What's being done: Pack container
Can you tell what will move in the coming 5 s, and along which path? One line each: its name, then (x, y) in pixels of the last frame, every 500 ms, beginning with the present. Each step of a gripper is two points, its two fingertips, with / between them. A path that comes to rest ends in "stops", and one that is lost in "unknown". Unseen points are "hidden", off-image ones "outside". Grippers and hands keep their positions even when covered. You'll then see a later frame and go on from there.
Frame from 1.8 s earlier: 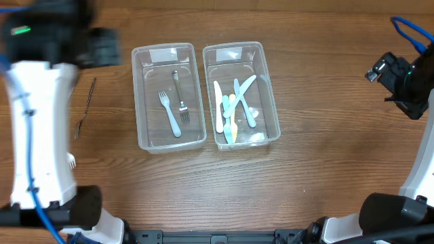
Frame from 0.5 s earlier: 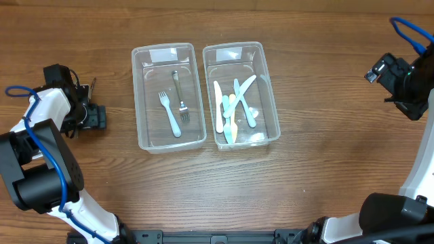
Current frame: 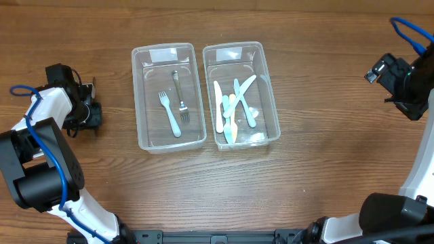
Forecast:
metal fork: (94, 106) (91, 111) (146, 39) hidden (178, 98) stops
white plastic fork: hidden hidden (63, 148) (63, 148) (63, 148) (64, 147) (65, 147) (67, 146) (70, 125) (91, 101) (165, 90)
metal fork: hidden hidden (66, 104) (66, 104) (66, 104) (66, 104) (66, 104) (66, 104) (75, 97) (84, 91) (84, 91)
robot's left gripper: (89, 126)/(97, 125) (94, 129)/(94, 129) (148, 72)/(148, 72) (168, 100)/(180, 101) (60, 91)/(95, 78) (37, 156)/(65, 130) (56, 156)/(81, 135) (66, 148)/(75, 140) (72, 144)/(73, 144) (84, 94)/(84, 94) (165, 91)/(165, 91)

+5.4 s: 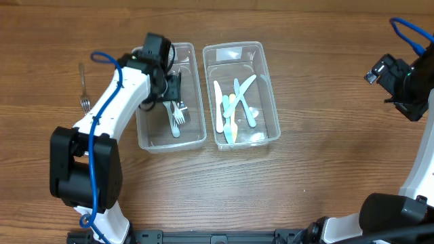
metal fork: (84, 91) (84, 91) (84, 91) (83, 91) (82, 91) (79, 42) hidden (174, 94) stops
robot's left gripper: (156, 98)/(176, 96) (36, 84)/(68, 66) (71, 110)/(98, 99) (75, 110)/(100, 99) (84, 107)/(90, 105) (87, 73)/(94, 72) (165, 99)/(171, 99) (166, 110)/(179, 111) (81, 74)/(122, 70) (39, 85)/(83, 71) (40, 84)/(84, 70)
robot's right gripper: (368, 79)/(397, 105) (368, 79)/(397, 105) (368, 79)/(397, 105) (368, 79)/(397, 105) (368, 79)/(397, 105) (369, 77)/(398, 103) (369, 76)/(398, 102) (369, 76)/(398, 102) (337, 77)/(360, 89) (310, 114)/(317, 116) (275, 128)/(282, 128)

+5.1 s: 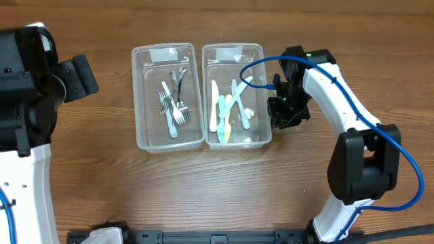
robot's left gripper: (40, 84)/(84, 70) (40, 84)/(84, 70) (52, 74)/(96, 63) (65, 85)/(107, 77) (75, 139)/(122, 137) (69, 158)/(116, 155) (72, 170)/(118, 168) (73, 170)/(118, 168) (73, 170)/(118, 168) (73, 170)/(118, 168) (85, 159)/(127, 156)
robot's right gripper: (272, 129)/(279, 128) (264, 129)/(273, 129) (283, 50)/(310, 52) (360, 56)/(394, 74) (318, 134)/(354, 145) (319, 138)/(355, 150) (321, 135)/(358, 146) (317, 128)/(352, 131) (303, 134)/(337, 135) stops

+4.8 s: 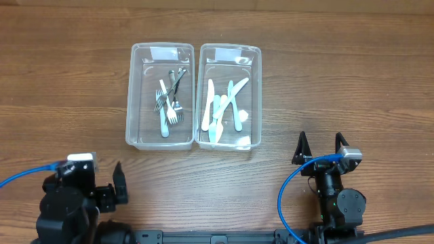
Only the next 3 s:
robot's left gripper: (73, 169)/(119, 166) (94, 136)/(135, 137) (105, 132)/(144, 138) stops

